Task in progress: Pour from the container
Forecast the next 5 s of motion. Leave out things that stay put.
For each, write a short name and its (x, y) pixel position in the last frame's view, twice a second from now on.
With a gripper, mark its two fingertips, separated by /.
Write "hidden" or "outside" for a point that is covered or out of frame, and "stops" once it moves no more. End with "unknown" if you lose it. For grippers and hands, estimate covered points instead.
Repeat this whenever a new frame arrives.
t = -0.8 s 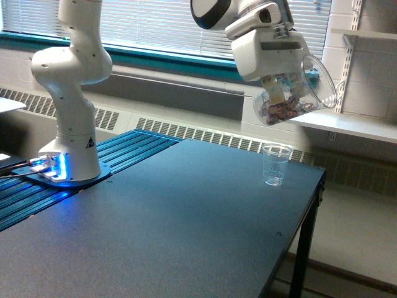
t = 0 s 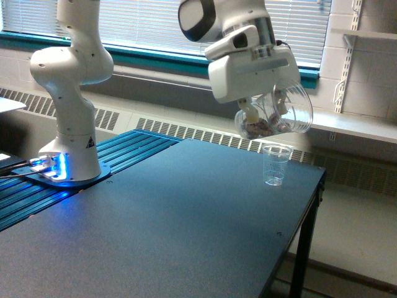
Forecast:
clear plastic container: (275, 113) (286, 106) (280, 105) (274, 103) (268, 109) (262, 116) (262, 120) (265, 121) (267, 123) (266, 125) (264, 127)
small wrapped candies: (262, 129) (276, 117) (271, 115) (266, 112) (261, 117) (256, 123) (257, 126) (260, 127) (262, 128) (263, 132) (263, 137)
gripper: (266, 119)/(269, 119) (280, 112)/(282, 111) (278, 100)/(279, 99) (272, 103)/(273, 102) (262, 118)/(263, 117) (258, 120)/(259, 119) (259, 122)/(260, 121) (261, 125)/(263, 124) (262, 125)/(263, 124) (262, 126)/(263, 125) (258, 129)/(260, 128)

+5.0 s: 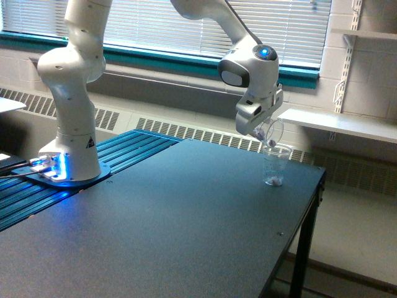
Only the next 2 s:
small wrapped candies: (263, 137) (265, 139) (268, 158) (271, 173) (271, 174)
gripper: (258, 129)/(260, 128) (261, 126)/(262, 125) (259, 127)/(261, 126) (261, 126)/(263, 125) (265, 125)/(266, 124)

